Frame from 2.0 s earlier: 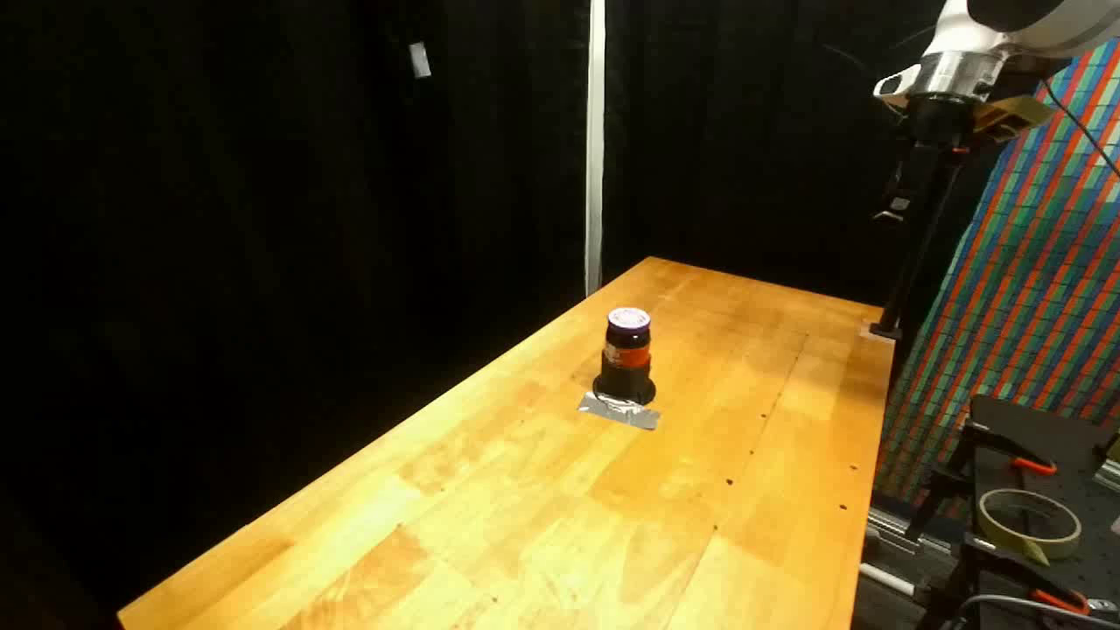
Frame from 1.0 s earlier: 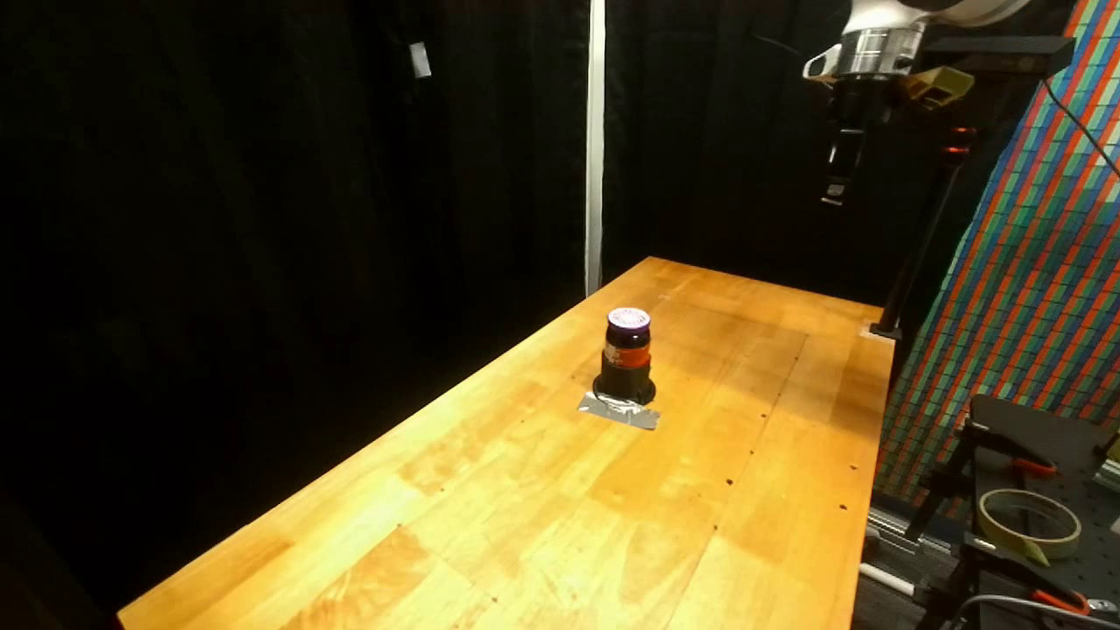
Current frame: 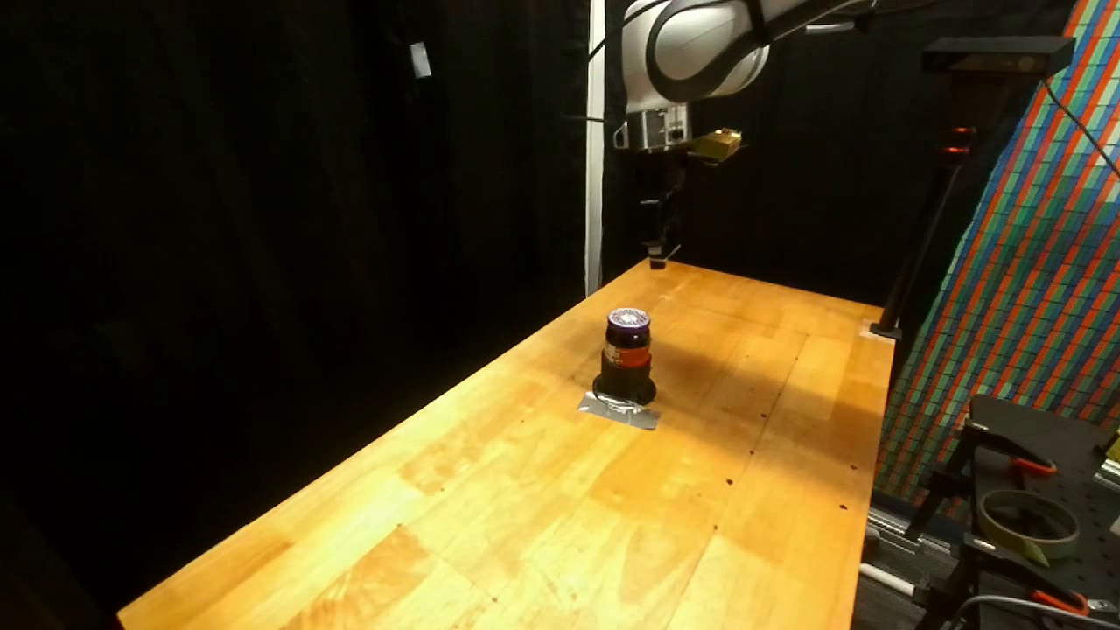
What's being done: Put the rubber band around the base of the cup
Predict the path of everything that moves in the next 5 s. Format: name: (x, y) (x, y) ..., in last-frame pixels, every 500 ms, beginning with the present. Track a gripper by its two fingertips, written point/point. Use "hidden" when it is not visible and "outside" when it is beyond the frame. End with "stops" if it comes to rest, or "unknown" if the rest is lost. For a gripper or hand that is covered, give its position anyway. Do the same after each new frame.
rubber band: (663, 254) (629, 277) (619, 297) (620, 304) (622, 309) (625, 313) (628, 316) (633, 319) (642, 329) stops
gripper: (674, 250)/(661, 266) (639, 273)/(626, 293) (630, 292)/(618, 312) (624, 308)/(612, 329) (633, 312)/(621, 333) (638, 315)/(626, 333) (641, 319)/(628, 335) (649, 321)/(635, 337) (672, 330)/(661, 348) (683, 336)/(673, 356) (666, 335)/(656, 357)

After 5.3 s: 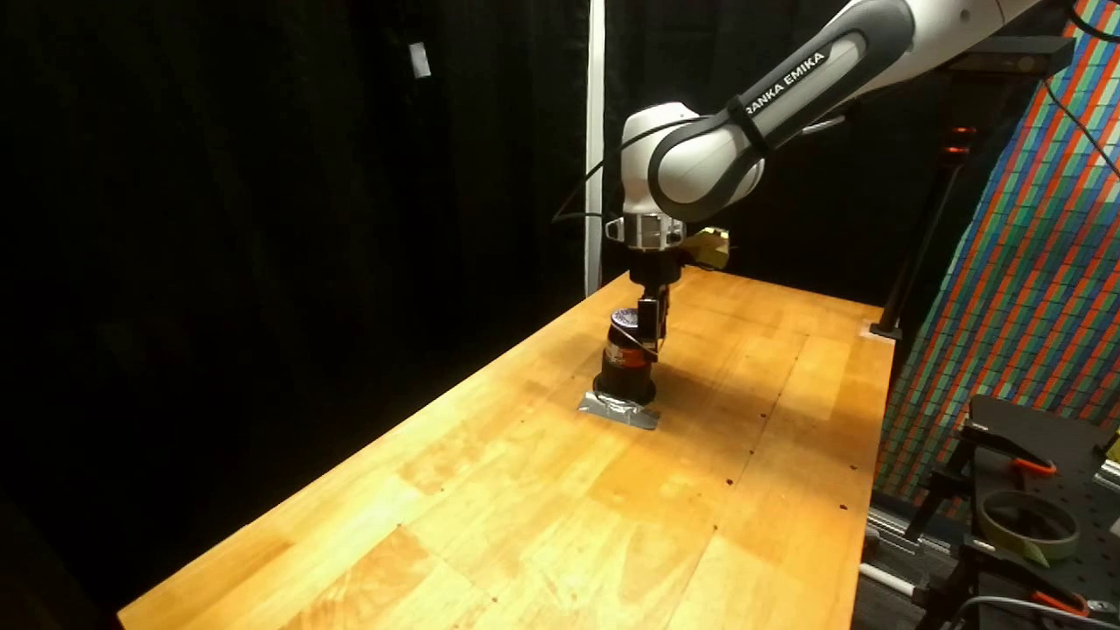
gripper: (660, 337)/(653, 360) (654, 334)/(650, 360) (644, 332)/(643, 359) (631, 328)/(629, 356) (631, 329)/(629, 356) (652, 320)/(651, 345) (660, 318)/(658, 343) (672, 317)/(670, 335) (664, 329)/(664, 334) (664, 329)/(664, 331) (658, 319)/(659, 321)

